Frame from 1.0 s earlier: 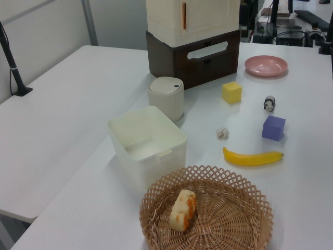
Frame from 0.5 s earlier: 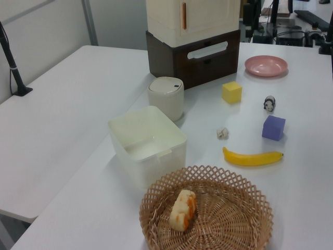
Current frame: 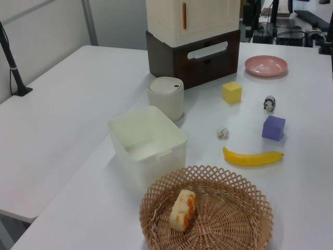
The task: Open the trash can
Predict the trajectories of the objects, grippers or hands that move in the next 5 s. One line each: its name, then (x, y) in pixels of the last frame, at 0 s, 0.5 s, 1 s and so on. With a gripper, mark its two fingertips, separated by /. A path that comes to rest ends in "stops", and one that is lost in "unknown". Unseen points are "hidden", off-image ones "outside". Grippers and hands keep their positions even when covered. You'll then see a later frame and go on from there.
gripper: (255, 30)/(249, 37) (255, 30)/(249, 37) (255, 31)/(249, 38) (256, 29)/(250, 37) (230, 27)/(225, 33) (199, 40)/(196, 43) (185, 63)/(183, 65) (182, 78)/(181, 80) (174, 84)/(173, 86) stops

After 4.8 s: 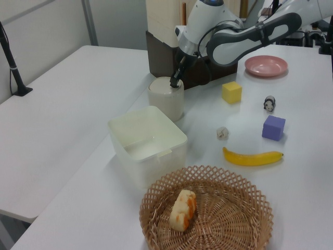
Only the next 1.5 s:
gripper: (173, 85)/(172, 86) (180, 67)/(178, 68) (228, 53)/(223, 61) (253, 38)/(248, 49)

